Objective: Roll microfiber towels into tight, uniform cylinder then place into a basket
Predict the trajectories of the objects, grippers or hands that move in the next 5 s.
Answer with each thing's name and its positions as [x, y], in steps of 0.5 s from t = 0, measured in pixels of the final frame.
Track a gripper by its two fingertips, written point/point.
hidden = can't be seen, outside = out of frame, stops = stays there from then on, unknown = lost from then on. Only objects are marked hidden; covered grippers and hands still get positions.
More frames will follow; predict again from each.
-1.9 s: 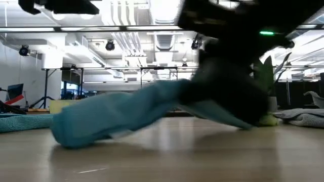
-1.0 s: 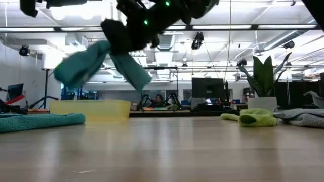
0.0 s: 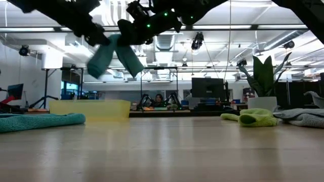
rolled light blue towel: [115, 55] [121, 60] [124, 65] [121, 71] [116, 77] [110, 81] [105, 77] [99, 75] [98, 80] [102, 87] [110, 94]
yellow plastic basket: [90, 111] [90, 111] [90, 111] [90, 111] [90, 111] [90, 111] [90, 111] [90, 110] [90, 110] [92, 110] [103, 109]
robot's left gripper: [105, 37]/[110, 41] [116, 45]/[122, 49] [110, 53]/[115, 60] [104, 55]/[108, 63] [100, 64]/[101, 67] [85, 65]/[85, 65] [82, 61]/[82, 62] [74, 57]/[74, 58] [76, 61]/[76, 61] [83, 70]/[83, 70] [92, 81]/[92, 81]
robot's right gripper: [118, 43]/[118, 43] [126, 52]/[126, 52] [126, 55]/[126, 55] [128, 62]/[128, 62] [126, 67]/[126, 67] [111, 82]/[112, 81] [109, 77]/[109, 77] [101, 72]/[101, 72] [101, 83]/[101, 82] [110, 93]/[110, 93] [125, 106]/[125, 106]

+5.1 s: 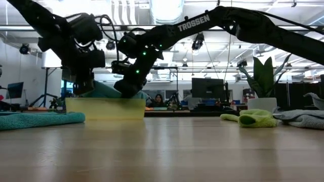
rolled light blue towel: [111, 96] [111, 100] [111, 104] [111, 106] [110, 107] [110, 108] [110, 108] [125, 108] [127, 108] [131, 109] [136, 109]
yellow plastic basket: [105, 109] [107, 109] [109, 109] [109, 109] [109, 109] [109, 109] [109, 109] [124, 110] [125, 110] [132, 109] [138, 109]
robot's left gripper: [92, 82]/[92, 83] [86, 75]/[86, 76] [87, 60]/[89, 65] [86, 49]/[90, 53] [87, 50]/[91, 55] [87, 50]/[91, 55] [87, 51]/[91, 57] [88, 53]/[92, 58] [88, 53]/[92, 58] [88, 53]/[92, 58] [91, 52]/[95, 57]
robot's right gripper: [125, 106]/[125, 106] [118, 102]/[118, 102] [122, 107]/[122, 107] [123, 107]/[123, 107] [114, 103]/[117, 101] [133, 95]/[134, 91] [145, 101]/[145, 101] [155, 106]/[155, 106] [154, 102]/[154, 102] [159, 109]/[159, 109] [161, 108]/[161, 108]

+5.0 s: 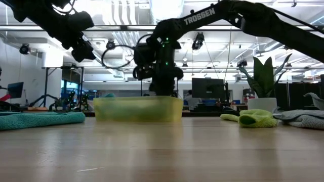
robot's left gripper: [91, 52]/[95, 57] [90, 52]/[95, 57] [91, 52]/[94, 57] [91, 52]/[95, 58] [91, 52]/[95, 58] [91, 52]/[95, 58] [91, 52]/[95, 58] [93, 54]/[96, 59] [93, 54]/[97, 59] [103, 66]/[102, 68] [97, 75]/[98, 77]
robot's right gripper: [161, 108]/[161, 108] [152, 101]/[152, 101] [135, 97]/[135, 97] [139, 87]/[139, 87] [133, 91]/[133, 91] [152, 113]/[152, 113] [148, 110]/[148, 110] [146, 107]/[146, 107] [146, 83]/[146, 83] [171, 68]/[171, 68] [190, 72]/[190, 72]

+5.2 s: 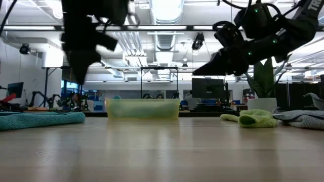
robot's left gripper: [79, 79]/[80, 81] [57, 101]/[64, 111] [59, 101]/[71, 113] [60, 103]/[71, 116] [67, 104]/[76, 119] [76, 99]/[78, 105] [85, 81]/[85, 81] [71, 93]/[71, 93] [67, 99]/[69, 101] [68, 99]/[78, 105] [45, 105]/[54, 113]
robot's right gripper: [193, 74]/[193, 74] [201, 81]/[201, 81] [206, 88]/[206, 88] [214, 96]/[214, 96] [219, 101]/[219, 101] [204, 86]/[204, 86] [185, 69]/[185, 69] [196, 86]/[196, 86] [197, 88]/[197, 88] stops

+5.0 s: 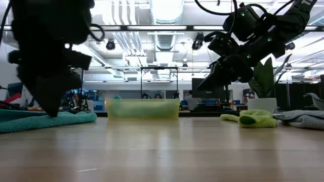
teal microfiber towel: [42, 120] [42, 119] [42, 120] [42, 120] [42, 120] [42, 120] [42, 120] [41, 120] [41, 120] [42, 116] [48, 110]
robot's left gripper: [45, 105]/[54, 113] [38, 100]/[45, 109] [39, 97]/[46, 105] [37, 99]/[43, 108] [35, 104]/[40, 113] [39, 99]/[44, 109] [50, 97]/[55, 106] [42, 102]/[47, 112] [42, 105]/[46, 116] [52, 108]/[54, 114] [89, 88]/[89, 88]

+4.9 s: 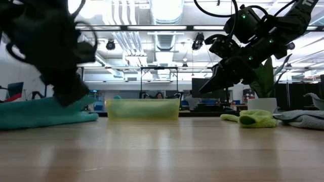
teal microfiber towel: [43, 113] [67, 104] [90, 104] [90, 104] [90, 103] [93, 102] [95, 103] [100, 107] [119, 110] [146, 113] [168, 115]
robot's left gripper: [80, 95]/[80, 95] [125, 70]/[125, 70] [142, 65]/[142, 65] [142, 66]/[142, 66] [144, 65]/[144, 65] [148, 62]/[148, 62] [147, 65]/[147, 65] [148, 75]/[148, 75] [150, 74]/[155, 78] [147, 83]/[154, 85] [172, 75]/[179, 69]
robot's right gripper: [201, 92]/[201, 92] [197, 81]/[197, 81] [186, 87]/[184, 84] [164, 76]/[162, 71] [163, 74]/[160, 71] [162, 74]/[161, 72] [162, 72]/[162, 72] [171, 68]/[171, 68] [176, 75]/[176, 75] [183, 65]/[183, 65] [201, 74]/[201, 74]

